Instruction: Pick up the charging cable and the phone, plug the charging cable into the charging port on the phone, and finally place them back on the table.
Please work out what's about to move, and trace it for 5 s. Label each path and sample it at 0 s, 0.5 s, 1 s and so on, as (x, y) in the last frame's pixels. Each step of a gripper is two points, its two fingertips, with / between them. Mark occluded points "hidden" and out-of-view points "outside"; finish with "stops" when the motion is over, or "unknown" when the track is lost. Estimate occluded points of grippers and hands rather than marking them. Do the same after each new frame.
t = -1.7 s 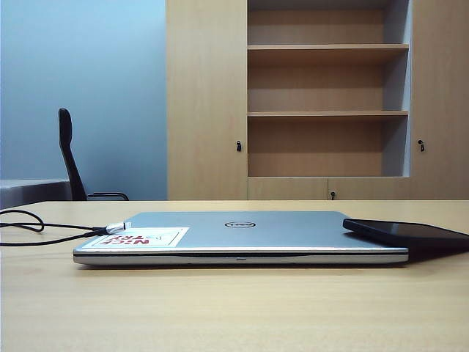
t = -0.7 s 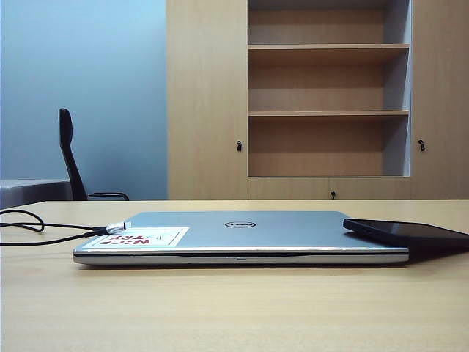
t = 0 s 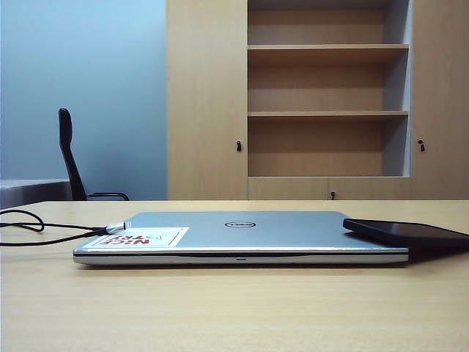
black charging cable with white plug: (73, 238) (73, 238) (73, 238) (73, 238) (73, 238) (73, 238) (73, 238) (73, 236) (70, 220) (75, 197) (85, 181)
robot's left gripper: outside (18, 55)/(22, 53) (61, 120)/(64, 120) (60, 163)/(98, 184) (67, 189)/(85, 231) (57, 197)/(78, 239) (67, 202)/(89, 244) (78, 210)/(99, 252) (92, 228)/(95, 231) (92, 166)/(95, 166) (133, 159)/(136, 159)

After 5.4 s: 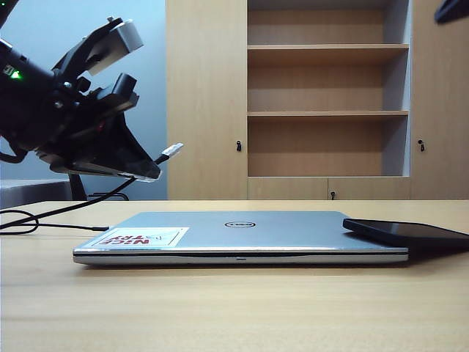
black charging cable with white plug: (98, 199) (104, 203) (103, 210) stops
robot's left gripper: (154, 174)/(158, 174) (163, 179)/(166, 178) (160, 186)/(163, 186) stops
robot's right gripper: (440, 16)/(441, 17) (430, 79)/(431, 80) (459, 122)/(460, 123) (462, 162)/(464, 163) (451, 190)/(452, 191) (433, 182)/outside (439, 188)/outside (434, 213)/outside (415, 217)/(452, 266) (406, 212)/(440, 261) (408, 214)/(438, 257)

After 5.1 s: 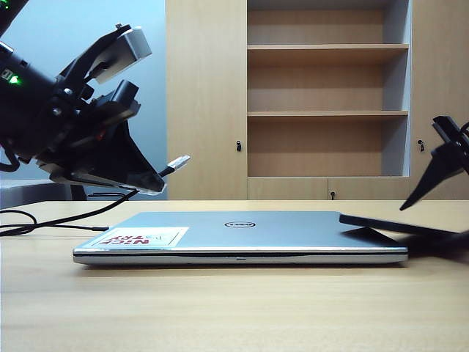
black charging cable with white plug: (103, 210) (103, 210) (102, 211) (101, 217) (98, 231) (95, 248) (96, 243) (97, 242) (97, 241) (110, 253) (126, 269)
black smartphone: (403, 227) (397, 221) (391, 211) (398, 197) (443, 156) (460, 183) (468, 229) (468, 229) (468, 229) (397, 205) (304, 175)
robot's left gripper: (159, 187)/(163, 187) (159, 187)/(163, 187) (159, 187)/(163, 187) (154, 199)/(158, 199) (147, 213)/(151, 213) (131, 243)/(134, 244) (136, 235)/(139, 236) (137, 232)/(141, 233) (138, 231)/(141, 232) (172, 244)/(176, 244) (180, 256)/(184, 256)
robot's right gripper: (408, 215)/(437, 256) (412, 221)/(432, 249) (419, 221)/(422, 227) (420, 194)/(424, 200) (464, 133)/outside outside outside outside outside (364, 174)/(370, 177) (290, 168)/(293, 173)

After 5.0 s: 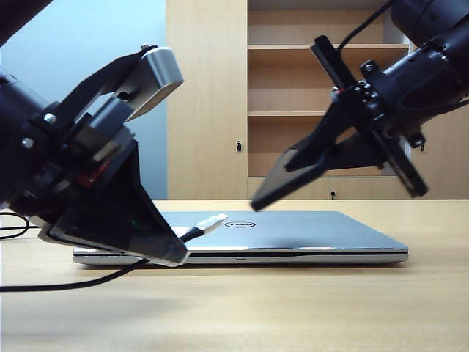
black charging cable with white plug: (128, 270) (133, 274) (134, 272) (135, 268) (135, 265) (135, 265) (135, 264) (135, 263) (135, 263) (135, 259) (136, 255)
black smartphone: (297, 172) (262, 161) (263, 171) (266, 177) (267, 176) (267, 175) (262, 172) (259, 166) (259, 166) (262, 167) (267, 167)
robot's left gripper: (181, 257)/(185, 257) (198, 248)/(203, 246) (210, 243)/(216, 240) (211, 242)/(216, 239) (214, 236)/(219, 233) (214, 236)/(219, 233) (216, 231)/(222, 227) (218, 228)/(223, 224) (218, 228)/(223, 225) (219, 227)/(224, 223) (222, 220)/(227, 216)
robot's right gripper: (285, 168)/(289, 172) (258, 155)/(261, 160) (263, 180)/(266, 185) (263, 176)/(266, 181) (261, 175)/(264, 181) (259, 174)/(262, 179) (256, 167)/(259, 172) (252, 160)/(255, 166) (252, 160)/(254, 166) (257, 162)/(260, 167) (261, 163)/(264, 168)

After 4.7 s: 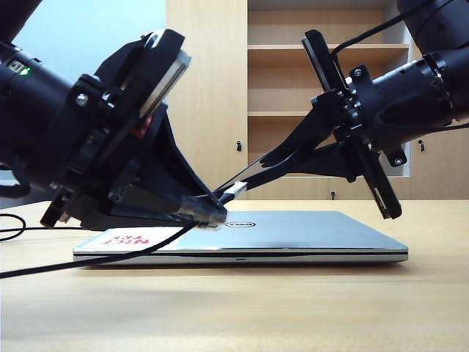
black smartphone: (267, 167) (267, 166) (270, 160) (272, 160) (272, 162) (266, 160) (264, 160) (263, 160) (262, 159) (264, 161) (266, 163)
robot's right gripper: (262, 163)/(265, 168) (260, 162)/(263, 167) (258, 160)/(261, 166) (260, 162)/(263, 167) (264, 162)/(267, 167) (258, 151)/(260, 156) (259, 155)/(262, 160) (259, 155)/(261, 161) (257, 155)/(260, 160) (256, 155)/(259, 161) (257, 163)/(260, 168)

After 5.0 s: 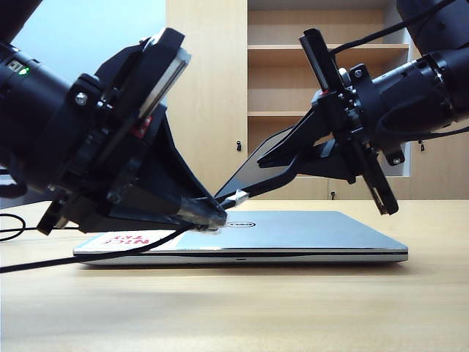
black charging cable with white plug: (137, 251) (136, 251) (136, 247) (136, 241) (137, 238) stops
black smartphone: (266, 163) (263, 160) (264, 159) (266, 155) (267, 152) (270, 151) (275, 150) (277, 150) (275, 151) stops
robot's left gripper: (221, 221)/(227, 217) (222, 219)/(228, 215) (225, 213)/(230, 209) (227, 207)/(232, 203) stops
robot's right gripper: (257, 163)/(260, 168) (254, 157)/(257, 163) (258, 158)/(260, 164) (262, 157)/(265, 162) (261, 149)/(263, 154) (262, 149)/(264, 155) (269, 147)/(271, 153) stops

